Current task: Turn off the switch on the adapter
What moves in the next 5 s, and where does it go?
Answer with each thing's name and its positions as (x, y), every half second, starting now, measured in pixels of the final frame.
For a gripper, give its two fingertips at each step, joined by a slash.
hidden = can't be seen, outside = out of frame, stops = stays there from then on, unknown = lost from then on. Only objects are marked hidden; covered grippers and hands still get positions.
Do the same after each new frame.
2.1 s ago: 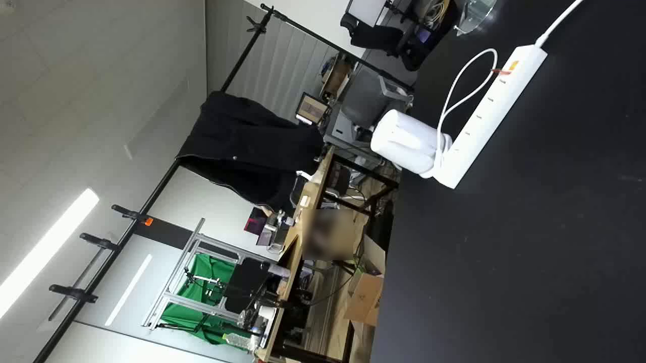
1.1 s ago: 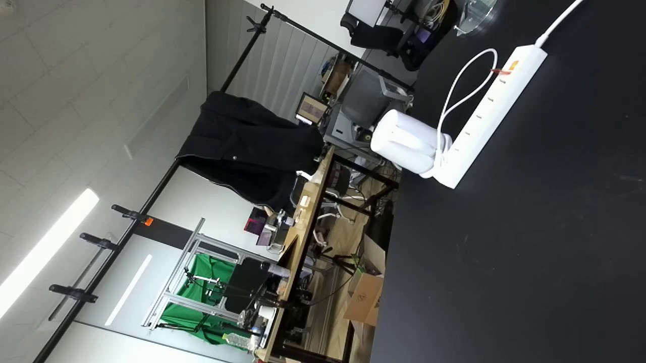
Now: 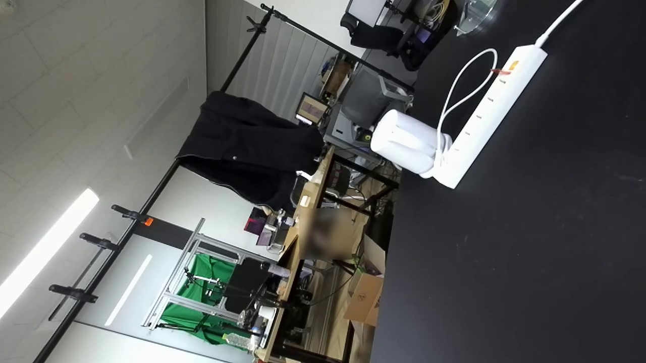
black robot gripper: outside outside outside outside outside (435, 27)/(438, 23) (449, 33)/(452, 29) (457, 37)/(460, 33) (461, 41)/(465, 36) (466, 44)/(470, 39) (482, 50)/(486, 45)

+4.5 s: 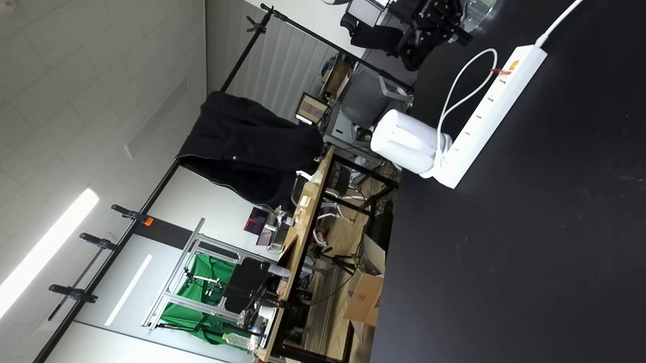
black robot gripper: (466, 44)/(470, 39) (483, 50)/(487, 45) (497, 56)/(501, 51) (505, 61)/(509, 56) (511, 66)/(515, 60) (512, 67)/(516, 62) (512, 67)/(516, 62) (513, 67)/(516, 62) (514, 66)/(518, 61) (517, 64)/(521, 59) (495, 48)/(498, 43)

